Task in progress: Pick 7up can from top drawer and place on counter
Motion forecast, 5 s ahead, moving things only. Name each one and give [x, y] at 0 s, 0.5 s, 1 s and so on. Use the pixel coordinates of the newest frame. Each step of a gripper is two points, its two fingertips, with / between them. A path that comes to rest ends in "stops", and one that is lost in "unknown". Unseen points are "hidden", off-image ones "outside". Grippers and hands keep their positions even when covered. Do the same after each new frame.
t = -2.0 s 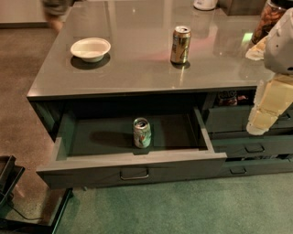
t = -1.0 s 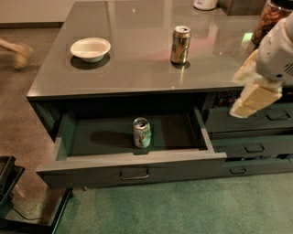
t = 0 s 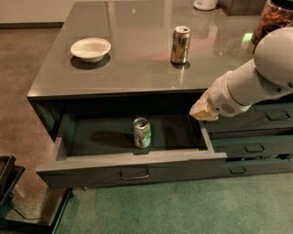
robot gripper: [192, 117]/[190, 113] [191, 117]/[190, 114] [182, 125]/[180, 121] [170, 131]/[169, 126] [161, 132]/[161, 126] [154, 137]/[158, 122] [147, 152]/[160, 108] [140, 151]/[153, 109] [134, 150]/[146, 110] [131, 147]/[141, 114] [130, 145]/[139, 117]

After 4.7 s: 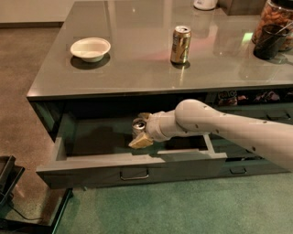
green and silver 7up can: [141, 133] [140, 134] [140, 135] [139, 132] [140, 121] [140, 110] [138, 94] [135, 78] [135, 70] [137, 65] [139, 61]
robot gripper: [130, 146]/[140, 115] [131, 144]/[139, 117] [131, 143]/[138, 119] [131, 139]/[138, 116] [131, 128]/[137, 104] [131, 118]/[137, 91] [128, 102]/[134, 74] [125, 86]/[131, 57] [125, 77]/[131, 50] [127, 72]/[134, 46] [128, 66]/[137, 43]

